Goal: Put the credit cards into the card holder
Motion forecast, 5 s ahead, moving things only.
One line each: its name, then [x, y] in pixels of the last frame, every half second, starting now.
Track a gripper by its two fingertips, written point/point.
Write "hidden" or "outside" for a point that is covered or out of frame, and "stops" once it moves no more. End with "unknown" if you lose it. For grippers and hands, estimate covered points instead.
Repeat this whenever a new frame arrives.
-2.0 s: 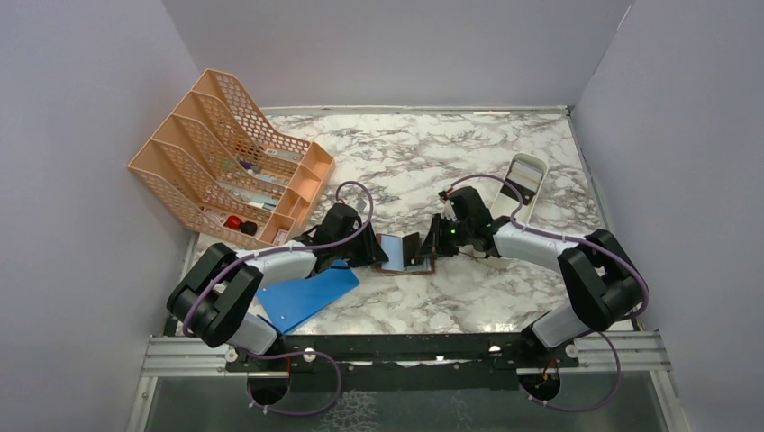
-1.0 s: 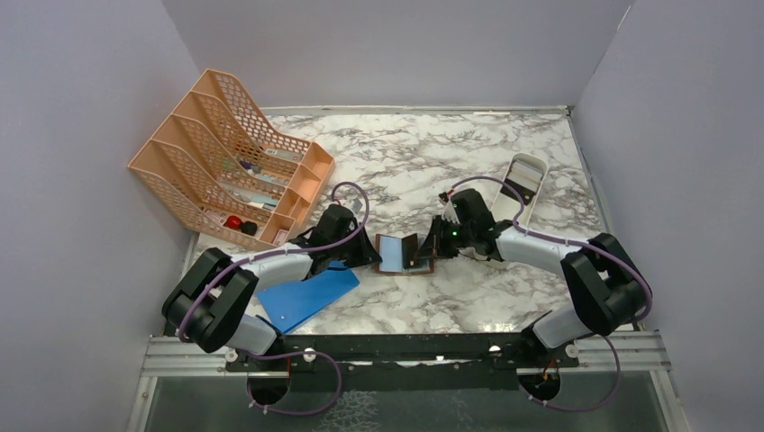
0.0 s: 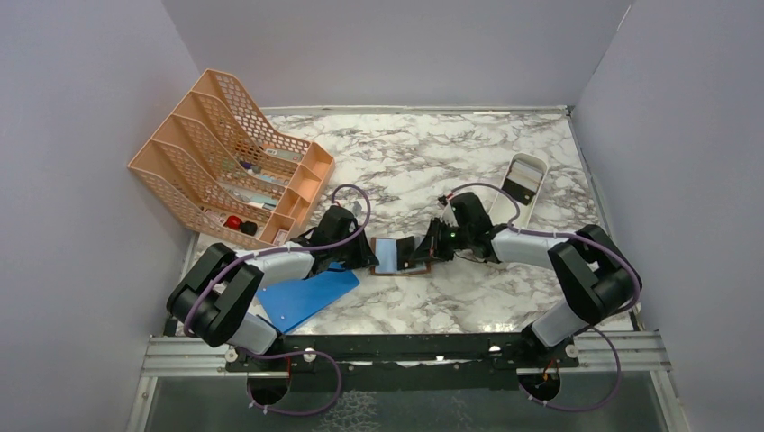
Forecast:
brown card holder with blue sleeves: [400, 257] [400, 257] [402, 258] [402, 258] [400, 257] [402, 257] [405, 258] [406, 259] [407, 259] [411, 260] [415, 261]

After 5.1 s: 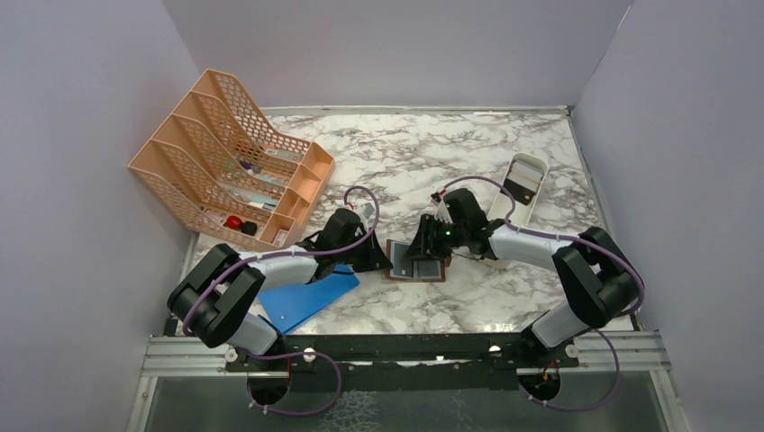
robot's right gripper: [405, 256]/[413, 258] [417, 257]/[421, 257] [413, 259]/[417, 259] [412, 259]/[416, 259] [418, 264]/[422, 264] [414, 264]/[418, 264] [413, 263]/[418, 264] [421, 231]/[435, 229] [466, 195]/[483, 192] [514, 188]/[531, 185] [516, 193]/[530, 185]

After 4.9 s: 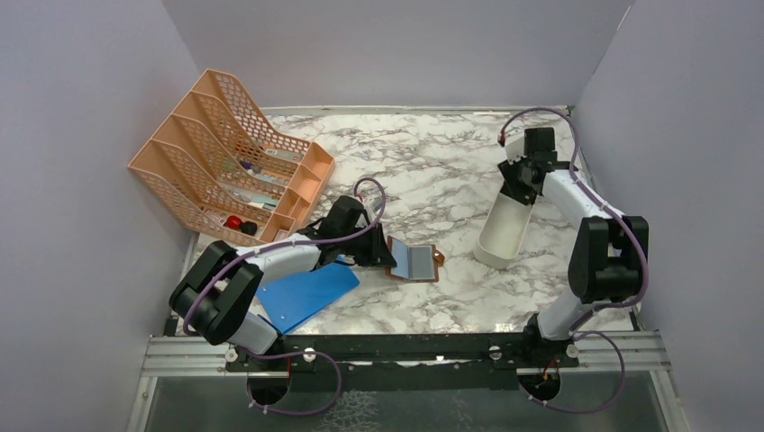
robot's right gripper: [516, 191]/[531, 183] [519, 190]/[533, 180] [524, 186]/[532, 180] [527, 183]/[531, 180] [528, 181]/[528, 181] [529, 178]/[529, 178] [529, 178]/[529, 178] [526, 182]/[527, 182] [526, 183]/[526, 182] [522, 185]/[527, 182] [511, 197]/[537, 179]

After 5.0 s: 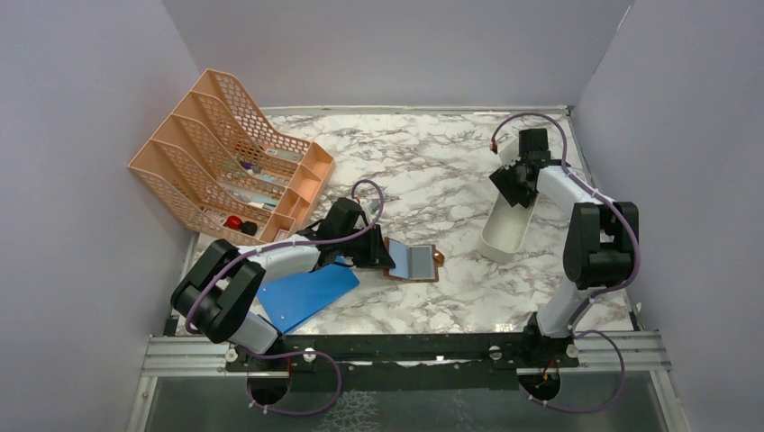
black credit card: hidden hidden hidden hidden [519, 187] [521, 187] [521, 187] [519, 191] [515, 200] stops
robot's right gripper: [513, 198]/[537, 180] [520, 191]/[541, 174] [519, 190]/[542, 172] [524, 188]/[534, 180] [526, 186]/[533, 180] [528, 183]/[533, 179] [530, 179]/[533, 177] [529, 179]/[531, 178] [528, 175]/[529, 175] [516, 187]/[540, 171] [514, 187]/[540, 167]

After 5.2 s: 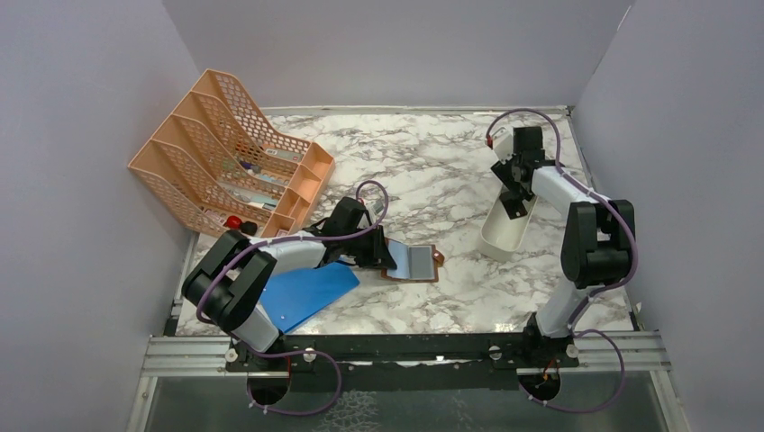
black credit card: hidden hidden hidden hidden [519, 186] [519, 184] [518, 182] [496, 170] [459, 178] [432, 223] [420, 243]
robot's right gripper: [519, 185]/[535, 172] [520, 185]/[533, 173] [524, 184]/[532, 177] [526, 182]/[531, 178] [529, 178]/[532, 176] [531, 176]/[532, 175] [521, 177]/[521, 177] [506, 169]/[506, 169] [465, 179]/[465, 179] [435, 225]/[435, 225] [424, 241]/[424, 241]

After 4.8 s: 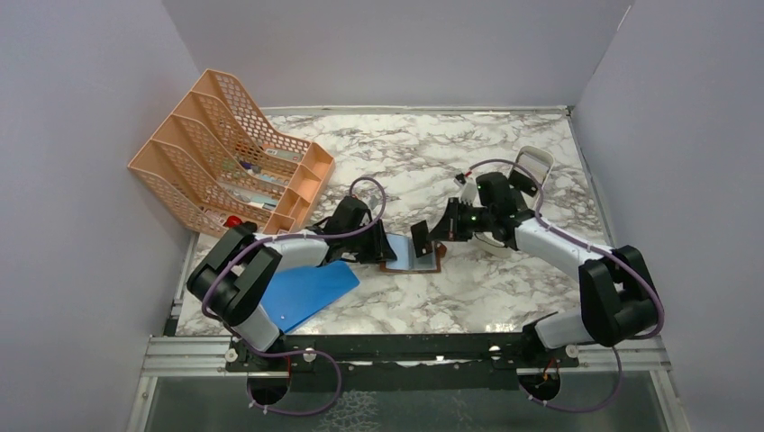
black credit card: [421, 239] [419, 247] [417, 250] stops
robot's right gripper: [428, 237]/[428, 237] [426, 246]/[426, 246] [424, 249]/[424, 249] stops

